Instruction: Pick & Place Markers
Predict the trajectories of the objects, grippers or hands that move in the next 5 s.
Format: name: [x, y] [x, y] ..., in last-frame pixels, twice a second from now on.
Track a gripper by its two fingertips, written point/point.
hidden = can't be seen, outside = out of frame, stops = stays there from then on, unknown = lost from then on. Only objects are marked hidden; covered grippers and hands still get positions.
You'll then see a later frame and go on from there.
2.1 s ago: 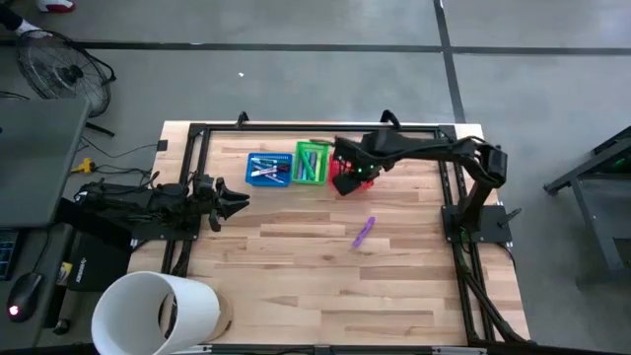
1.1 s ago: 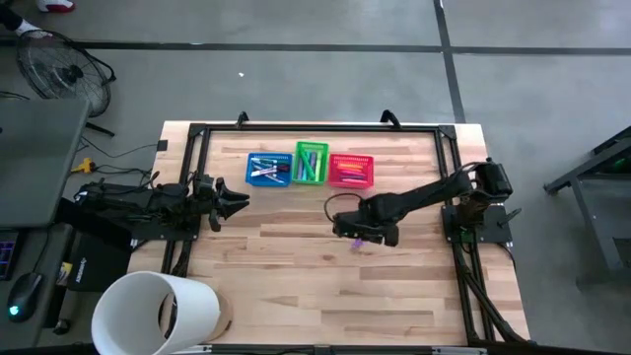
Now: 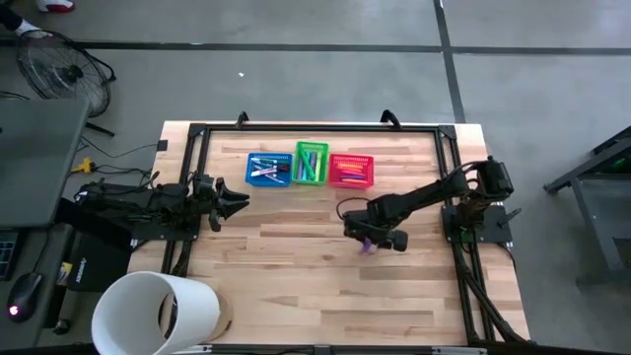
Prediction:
purple marker: [371, 237] [372, 237] [374, 238] [375, 239] [375, 239] [375, 239] hidden [344, 154] [322, 135] [306, 142] hidden
robot's right gripper: [366, 245]/[378, 249] [371, 247]/[381, 249] [374, 246]/[380, 247] [373, 248]/[377, 248] [372, 249]/[375, 248] [369, 241]/[372, 240] [364, 218]/[367, 216] [346, 166]/[348, 164] [318, 145]/[320, 144] [304, 159]/[307, 159] [313, 162]/[316, 163]

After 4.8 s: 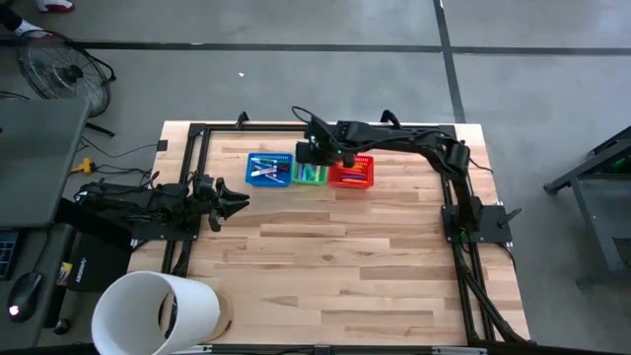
robot's right gripper: [311, 161]/[314, 162] [314, 165]/[317, 166] [310, 166]/[313, 167] [310, 169]/[318, 170] [309, 165]/[315, 164] [317, 200]/[320, 194] [338, 219]/[340, 215] [376, 209]/[376, 206] [391, 210]/[390, 207] [396, 217]/[396, 217] [395, 209]/[395, 209]

